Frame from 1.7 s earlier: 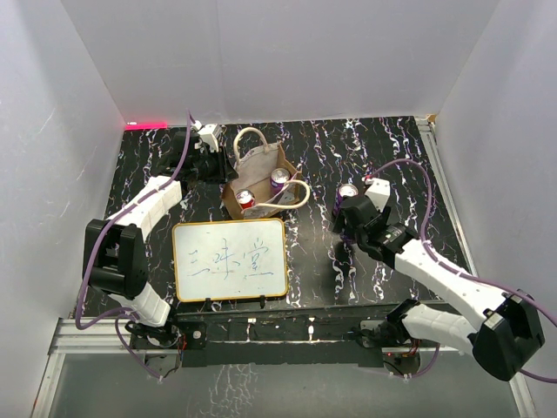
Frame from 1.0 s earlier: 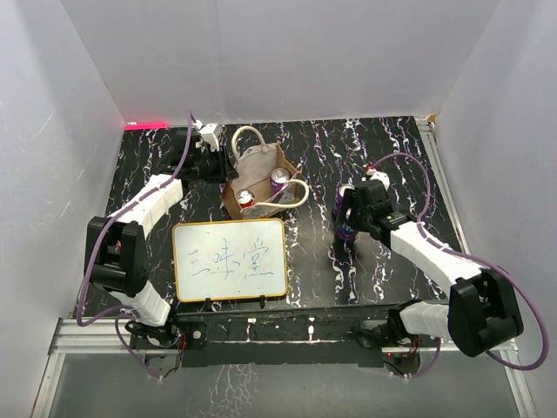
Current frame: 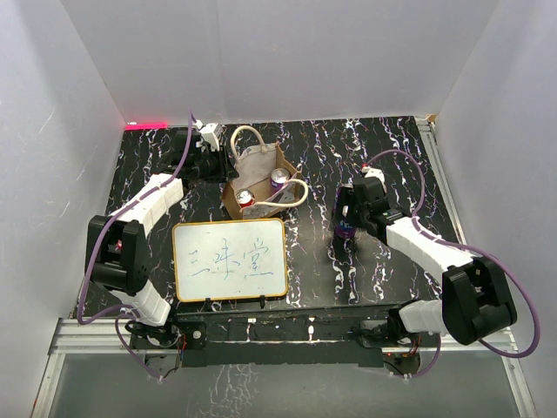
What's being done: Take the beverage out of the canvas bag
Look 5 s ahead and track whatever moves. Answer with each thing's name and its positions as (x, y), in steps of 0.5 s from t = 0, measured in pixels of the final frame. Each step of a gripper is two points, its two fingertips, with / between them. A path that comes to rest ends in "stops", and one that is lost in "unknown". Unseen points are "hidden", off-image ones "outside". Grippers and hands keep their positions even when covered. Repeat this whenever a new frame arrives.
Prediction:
right gripper: (334, 221)/(358, 221) (336, 210)/(360, 212) (313, 192)/(332, 191) (269, 187)/(285, 182) (244, 199)/(263, 191) (239, 205)/(258, 196) stops

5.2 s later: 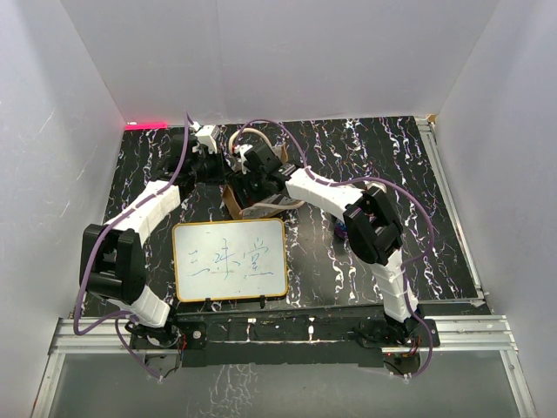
red cola can: (248, 197) (252, 191) (300, 166) (335, 219) (343, 246) (346, 246) (347, 244) (349, 243) stops
right gripper: (240, 204)/(259, 196) (245, 194)/(263, 191) (297, 179)/(307, 159) (334, 236)/(340, 213) (338, 255)/(350, 236) (339, 252)/(354, 238) (338, 249)/(356, 238) (338, 245)/(358, 238) (333, 231)/(358, 230) (318, 202)/(339, 201) (294, 191)/(312, 185)

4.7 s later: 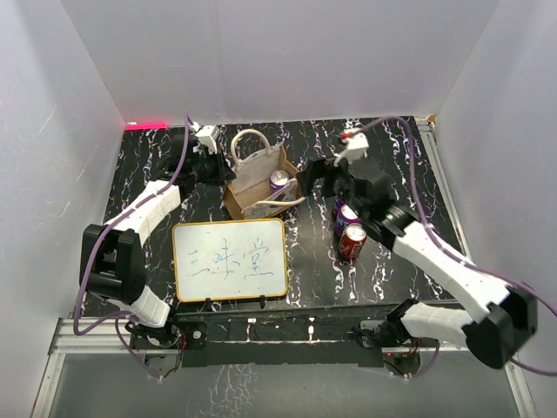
purple soda can: (278, 184) (278, 184) (278, 184) (278, 184) (277, 185) (276, 186) (275, 186) (286, 176) (310, 168) (354, 167) hidden
right gripper: (302, 192)/(319, 186) (288, 191)/(307, 185) (275, 191)/(296, 183) (263, 191)/(286, 183) (263, 192)/(286, 184) (263, 193)/(286, 185) (266, 192)/(287, 184) (289, 178)/(296, 167) (312, 175)/(317, 160) (360, 193)/(370, 177) (374, 228)/(390, 217)

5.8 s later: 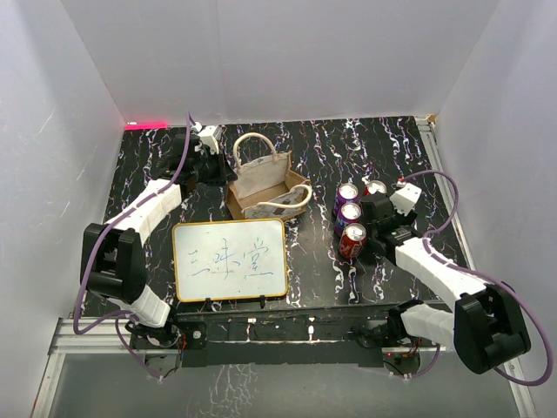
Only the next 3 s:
left gripper: (238, 177)/(235, 179) (238, 177)/(235, 179) (238, 177)/(235, 179) (238, 177)/(235, 179) (249, 187)/(242, 198) (232, 158)/(234, 190) (196, 167)/(188, 196)
right gripper: (366, 228)/(386, 221) (365, 227)/(385, 221) (365, 224)/(386, 220) (365, 214)/(391, 217) (349, 201)/(373, 205) (361, 209)/(385, 216) (344, 187)/(367, 212)

